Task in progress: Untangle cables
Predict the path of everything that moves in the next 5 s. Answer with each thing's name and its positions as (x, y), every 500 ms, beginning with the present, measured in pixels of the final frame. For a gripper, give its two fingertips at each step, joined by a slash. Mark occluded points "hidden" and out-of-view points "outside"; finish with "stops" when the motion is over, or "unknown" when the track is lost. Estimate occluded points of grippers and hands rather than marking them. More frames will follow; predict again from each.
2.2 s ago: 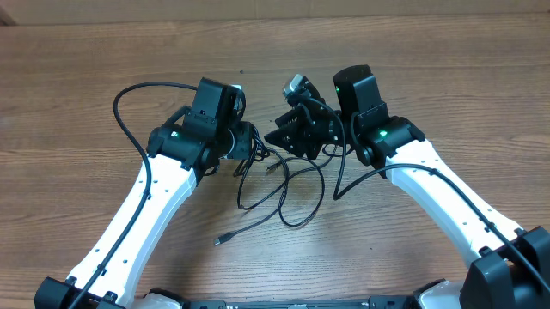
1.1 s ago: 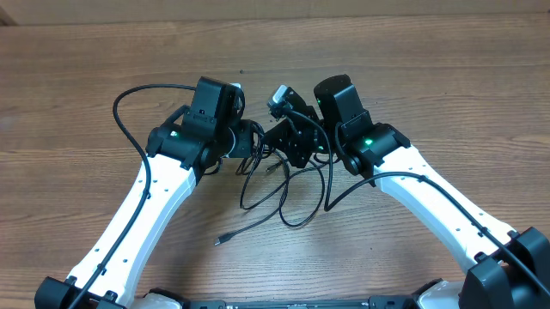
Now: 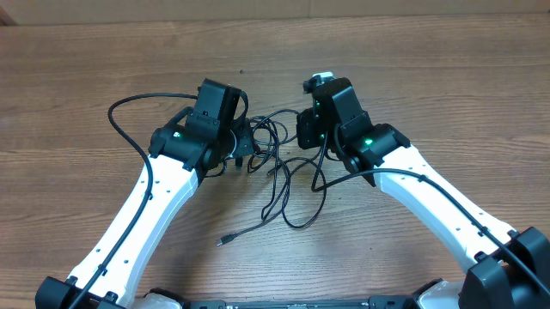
robot's left gripper: (239, 138)/(239, 138) (234, 138)/(235, 138) (234, 137)/(234, 137) (235, 136)/(235, 136) (239, 136)/(239, 136) (241, 136)/(241, 136) (234, 140)/(235, 140) (225, 143)/(225, 143) (229, 140)/(229, 140) (241, 136)/(241, 136) (244, 135)/(244, 135)
robot's right gripper: (304, 119)/(304, 119) (329, 111)/(329, 111) (283, 121)/(305, 112) (268, 138)/(286, 124) (265, 141)/(276, 131) (271, 138)/(271, 138) (272, 133)/(272, 133) (307, 111)/(307, 111) (279, 128)/(295, 118) (273, 139)/(279, 132) (273, 139)/(279, 132)

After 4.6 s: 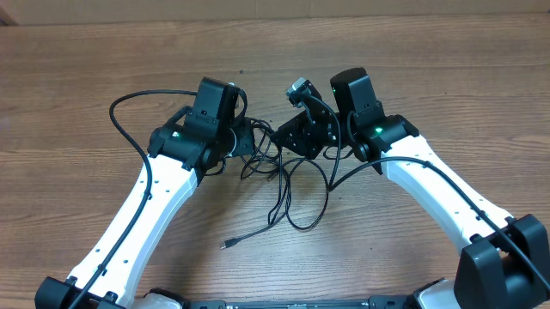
robot's left gripper: (241, 136)/(242, 136) (244, 136)/(244, 135) (245, 134)/(245, 134) (245, 134)/(245, 134) (224, 146)/(224, 146) (221, 145)/(221, 145) (227, 140)/(227, 140) (230, 141)/(230, 141) stops
robot's right gripper: (273, 139)/(278, 133) (273, 139)/(279, 132) (274, 140)/(277, 136) (275, 137)/(275, 137) (285, 121)/(285, 121) (292, 116)/(294, 115) (262, 143)/(276, 128) (258, 145)/(263, 139) (256, 143)/(263, 133) (259, 134)/(260, 133) (261, 139)/(262, 137)

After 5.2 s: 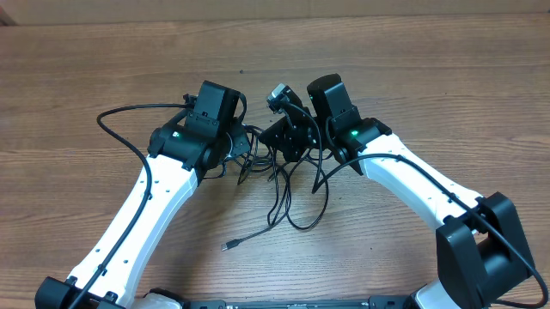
tangled black cables: (275, 172) (277, 171) (278, 171) (278, 172) (278, 172) (278, 172) (282, 166) (288, 164) (290, 161) stops
robot's left gripper: (231, 142)/(231, 142) (231, 143)/(231, 143) (232, 145)/(232, 145) (231, 145)/(232, 145) (231, 145)/(232, 145) (231, 145)/(231, 145) (231, 145)/(231, 145) (219, 153)/(219, 153) (214, 152)/(214, 152) (214, 150)/(214, 150) (215, 146)/(215, 145)
robot's right gripper: (262, 138)/(262, 138) (268, 133)/(268, 132) (329, 125)/(329, 125) (313, 118)/(320, 119) (273, 145)/(285, 138) (279, 150)/(279, 150) (294, 123)/(294, 123) (314, 125)/(314, 125) (319, 113)/(319, 113) (291, 93)/(291, 93) (285, 89)/(285, 89)

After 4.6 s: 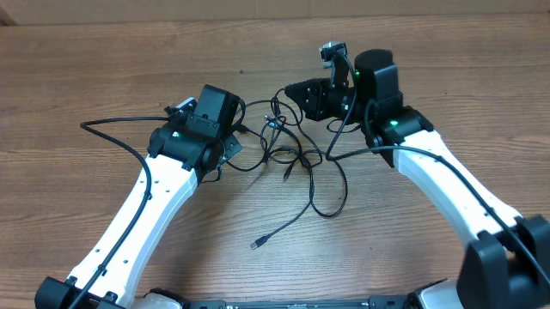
tangled black cables: (291, 155) (290, 158) (290, 161) (289, 164) (289, 164) (289, 165) (289, 165) (289, 168) (288, 169) (288, 169) (277, 161)
robot's left gripper: (214, 149)/(214, 149) (215, 146)/(215, 146) (216, 144)/(216, 144) (216, 144)/(217, 143) (216, 144)/(217, 143) (216, 144)/(216, 144) (215, 147)/(215, 147) (215, 148)/(215, 148) (215, 149)/(215, 148) (214, 152)/(214, 152) (204, 96)/(204, 96)
robot's right gripper: (288, 91)/(289, 91) (287, 91)/(288, 91) (298, 128)/(314, 120) (293, 136)/(303, 128) (287, 148)/(294, 142) (289, 146)/(289, 146) (266, 148)/(266, 148) (268, 145)/(268, 145) (300, 128)/(308, 126) (303, 148)/(325, 148) (305, 155)/(331, 154)

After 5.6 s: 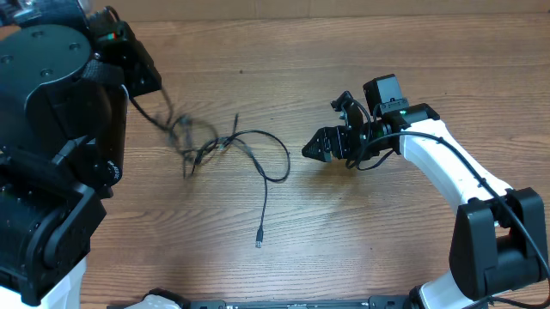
tangled black cables: (219, 150) (212, 181) (211, 188) (211, 188) (211, 188) (211, 188) (212, 188) (222, 188) (269, 177) (316, 166) (340, 158)
robot's left gripper: (109, 19)/(109, 19) (108, 15)/(109, 15) (147, 95)/(173, 92) (208, 122)/(219, 122) (190, 122)/(231, 122) (178, 117)/(229, 116) (176, 113)/(227, 110) (180, 114)/(230, 111) (182, 110)/(232, 106) (183, 108)/(233, 104) (255, 74)/(298, 69)
robot's right gripper: (305, 154)/(331, 153) (291, 137)/(307, 128) (279, 147)/(296, 137) (309, 139)/(338, 140) (301, 155)/(330, 149) (275, 167)/(302, 161) (268, 175)/(283, 171) (301, 175)/(301, 175) (385, 60)/(385, 60) (410, 18)/(410, 18) (394, 19)/(394, 19)

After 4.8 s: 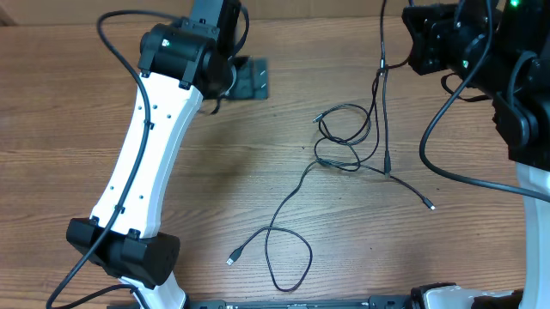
tangled black cables: (344, 159) (333, 156) (328, 154) (329, 152) (325, 150) (328, 150) (332, 151) stops
robot's left gripper: (214, 91)/(262, 87) (292, 72)/(333, 69) (318, 68)/(362, 60) (326, 97)/(371, 91) (320, 111)/(364, 108) (289, 120)/(328, 123) (270, 111)/(315, 116) (296, 61)/(343, 81) (337, 69)/(368, 111) (353, 75)/(367, 118) (366, 46)/(382, 100)
robot's right gripper: (407, 17)/(407, 17) (381, 13)/(381, 13) (370, 14)/(370, 14) outside outside outside outside (395, 1)/(395, 1) (377, 6)/(377, 6) (368, 7)/(368, 7) outside

